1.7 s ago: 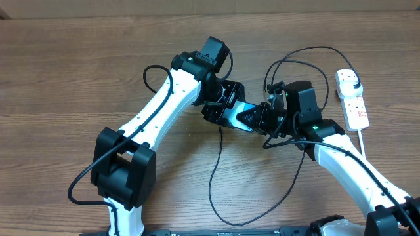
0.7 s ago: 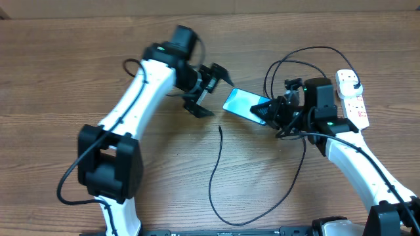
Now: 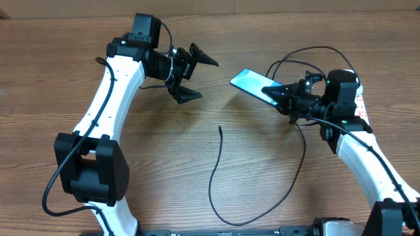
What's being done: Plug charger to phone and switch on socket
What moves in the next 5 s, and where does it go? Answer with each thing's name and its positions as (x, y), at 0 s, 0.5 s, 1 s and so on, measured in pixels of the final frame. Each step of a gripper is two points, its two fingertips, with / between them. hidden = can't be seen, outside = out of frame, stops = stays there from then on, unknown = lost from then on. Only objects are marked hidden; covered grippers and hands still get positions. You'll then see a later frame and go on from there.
Galaxy smartphone with blue screen: (257, 87) (257, 86) (254, 87) (248, 89) (246, 90) (246, 91) (245, 92) (245, 93) (242, 94) (224, 95) (194, 102)
robot's left gripper: (202, 94)/(217, 64) (211, 88)/(220, 62) (227, 96)/(236, 67) (229, 97)/(239, 68) (236, 100)/(247, 73) (239, 94)/(244, 80) (240, 89)/(242, 83) (241, 87)/(242, 84) (241, 88)/(242, 87) (220, 82)/(220, 81) (191, 94)/(191, 94)
robot's right gripper: (264, 91)/(264, 91) (263, 90)/(263, 90) (261, 89)/(261, 89) (251, 92)/(251, 92) (247, 93)/(247, 93) (247, 93)/(247, 93) (246, 94)/(246, 94) (247, 93)/(247, 95) (246, 80)/(245, 107) (242, 85)/(246, 112) (242, 96)/(251, 118)

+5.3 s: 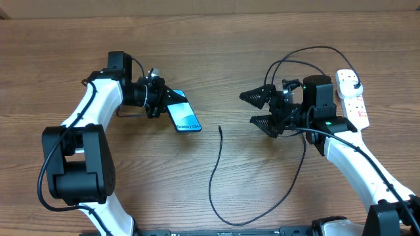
Galaxy smartphone with blue screen: (182, 111) (174, 110) (170, 108) (170, 108) (170, 109) (168, 108) (164, 107) (161, 106) stops
robot's left gripper: (185, 101)/(185, 100) (177, 97)/(177, 97) (174, 95)/(174, 95) (174, 95)/(174, 95) (174, 96)/(174, 95) (173, 96)/(174, 96) (163, 93)/(163, 92) stops
robot's right gripper: (242, 98)/(252, 118) (241, 98)/(255, 115) (227, 109)/(256, 117) (222, 124)/(252, 129) (213, 133)/(241, 135) (213, 131)/(238, 133) (217, 136)/(242, 137) (212, 126)/(239, 126) (214, 130)/(239, 130) (213, 134)/(237, 134) (208, 139)/(231, 137)

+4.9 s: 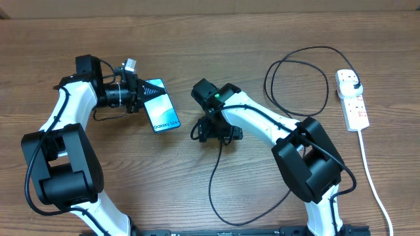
Galaxy smartphone with blue screen: (160, 106) (160, 106) (160, 106) (160, 106) (160, 106) (160, 106) (160, 106) (160, 102) (157, 82) (150, 53) (148, 42)
black charger cable plug: (220, 130) (220, 130) (220, 130) (220, 130) (220, 130) (220, 130) (219, 130) (216, 125) (204, 106) (186, 93) (180, 85)
robot's left gripper: (164, 91)/(164, 91) (164, 91)/(164, 91) (164, 91)/(164, 91) (164, 92)/(164, 91) (164, 92)/(164, 91) (164, 92)/(164, 91) (164, 92)/(164, 91) (163, 89)/(163, 88) (160, 66)/(160, 66) (152, 35)/(152, 35) (147, 24)/(147, 23)
robot's right gripper: (207, 139)/(231, 137) (211, 139)/(230, 138) (213, 138)/(228, 136) (216, 136)/(226, 135) (218, 135)/(224, 134) (220, 134)/(223, 134) (222, 134)/(222, 134) (221, 130)/(221, 130) (200, 106)/(200, 106) (184, 97)/(184, 97) (180, 91)/(180, 91)

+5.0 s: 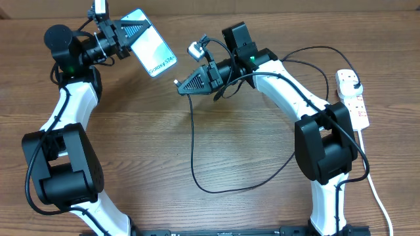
Galaxy smartphone with blue screen: (148, 43) (147, 38) (146, 35) (146, 33) (146, 33) (145, 33) (147, 33) (148, 33) (148, 33) (151, 35) (156, 40)
black charger cable plug: (180, 86) (175, 75) (172, 67) (171, 65) (170, 62) (170, 62) (170, 62) (170, 62) (170, 62) (172, 64) (175, 72)
robot's left gripper: (148, 24)/(148, 24) (145, 19)/(145, 19) (143, 16)/(143, 15) (143, 15)/(143, 15) (143, 15)/(143, 15) (143, 15)/(143, 15) (145, 15)/(145, 14) (145, 15)/(145, 15) (147, 16)/(147, 15) (152, 17)/(152, 17) (155, 20)/(155, 19)
robot's right gripper: (180, 91)/(180, 91) (176, 80)/(176, 80) (173, 73)/(173, 73) (172, 71)/(172, 71) (171, 69)/(171, 69) (171, 69)/(171, 69) (171, 68)/(171, 68) (171, 67)/(171, 67) (171, 67)/(171, 67) stops

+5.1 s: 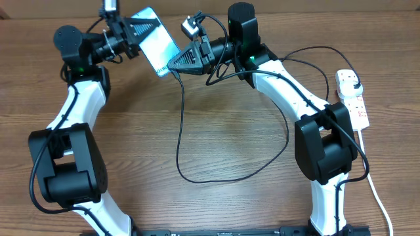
Galaxy smartphone with blue screen: (157, 42) (159, 51) (160, 55) (173, 66) (192, 88) (216, 122) (216, 126) (217, 130) (214, 135) (213, 138) (214, 141)
black charger cable plug: (176, 75) (173, 86) (171, 92) (181, 103) (197, 123) (220, 153) (220, 157) (220, 161) (217, 165) (216, 167) (217, 170)
robot's left gripper: (161, 25)/(161, 25) (159, 32)/(159, 32) (161, 37)/(161, 37) (187, 47)/(187, 47) (201, 74)/(201, 74) (224, 110)/(224, 110) (227, 118)/(227, 118) (222, 118)/(222, 118) (218, 123)/(219, 123) (217, 126)/(217, 126) (219, 130)/(219, 130)
robot's right gripper: (170, 65)/(171, 67) (185, 48)/(187, 57) (223, 59)/(231, 77) (243, 85)/(257, 96) (262, 70)/(281, 82) (265, 77)/(291, 93) (259, 80)/(287, 94) stops

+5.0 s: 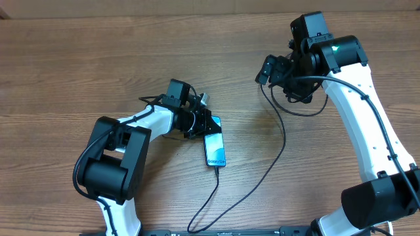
robot's left gripper: (219, 130)/(219, 130) (217, 131)/(219, 131) (216, 132)/(220, 130) (216, 132)/(222, 130) (216, 132)/(227, 127) (213, 131)/(230, 124) (210, 131)/(231, 121) (206, 131)/(227, 120) stops

